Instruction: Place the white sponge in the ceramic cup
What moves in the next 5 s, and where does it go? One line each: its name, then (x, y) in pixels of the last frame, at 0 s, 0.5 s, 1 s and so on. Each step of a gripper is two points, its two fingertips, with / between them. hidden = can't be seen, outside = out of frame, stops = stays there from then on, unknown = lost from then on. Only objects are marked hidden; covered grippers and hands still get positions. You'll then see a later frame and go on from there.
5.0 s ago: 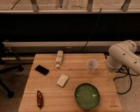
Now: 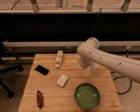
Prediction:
robot's right gripper: (85, 77)/(77, 64) (83, 77)/(74, 64) (80, 77)/(71, 66) (78, 78)/(67, 67) (76, 78)/(65, 69) (74, 79)/(63, 71) (73, 80)/(61, 72) (72, 81)/(59, 74) (71, 82)/(58, 76) (70, 83)/(57, 77) (70, 83)/(57, 78)

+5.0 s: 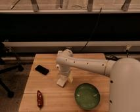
white sponge: (63, 80) (64, 79) (64, 77) (65, 76) (66, 74) (67, 73) (68, 72) (69, 70) (70, 69) (71, 67) (72, 66)
robot's right gripper: (70, 83)/(57, 78) (69, 83)/(57, 78) (69, 83)/(56, 78) (69, 83)/(56, 78) (68, 83)/(57, 79) (65, 82)/(61, 81) (63, 79)/(63, 78) (63, 74)/(63, 74) (64, 72)/(63, 72) (67, 69)/(66, 69) (72, 66)/(71, 65)

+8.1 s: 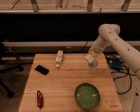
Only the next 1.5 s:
white sponge: (90, 58) (91, 60) (92, 61) (93, 62)
robot's right gripper: (90, 59)/(90, 58) (92, 60)/(90, 59) (96, 64)/(88, 58) (99, 65)/(88, 56)

